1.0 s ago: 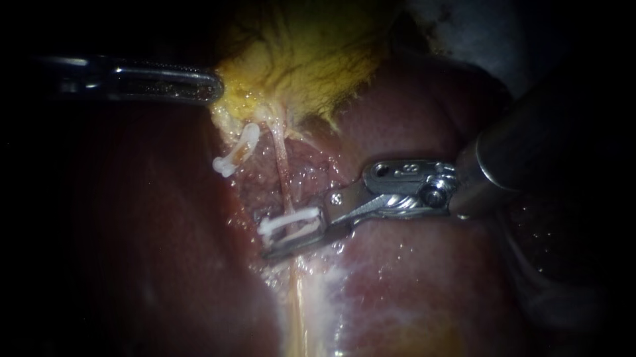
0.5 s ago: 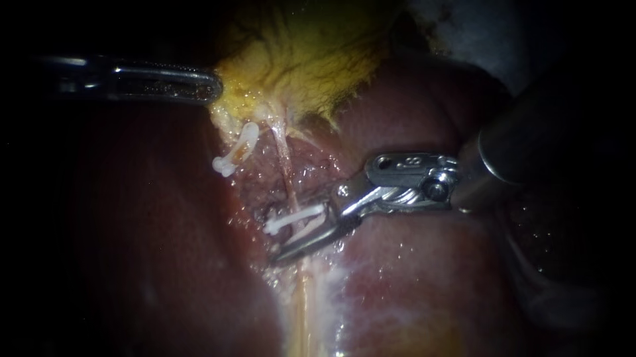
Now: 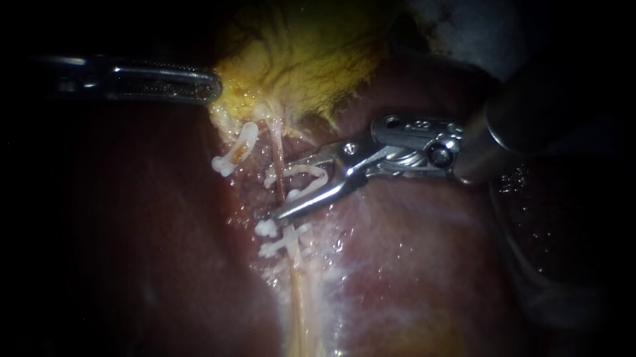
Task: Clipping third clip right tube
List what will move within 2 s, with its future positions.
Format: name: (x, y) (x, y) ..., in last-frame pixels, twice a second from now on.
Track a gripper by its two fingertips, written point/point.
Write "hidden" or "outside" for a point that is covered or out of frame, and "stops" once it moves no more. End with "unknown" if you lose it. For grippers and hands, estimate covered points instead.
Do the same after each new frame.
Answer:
white surgical clip: (298, 182) (287, 166) (281, 158) (277, 149) (279, 152)
right gripper: (272, 219)/(268, 171) (262, 198)/(255, 156) (259, 187)/(247, 147) (242, 165)/(237, 148) (242, 168)/(239, 157)

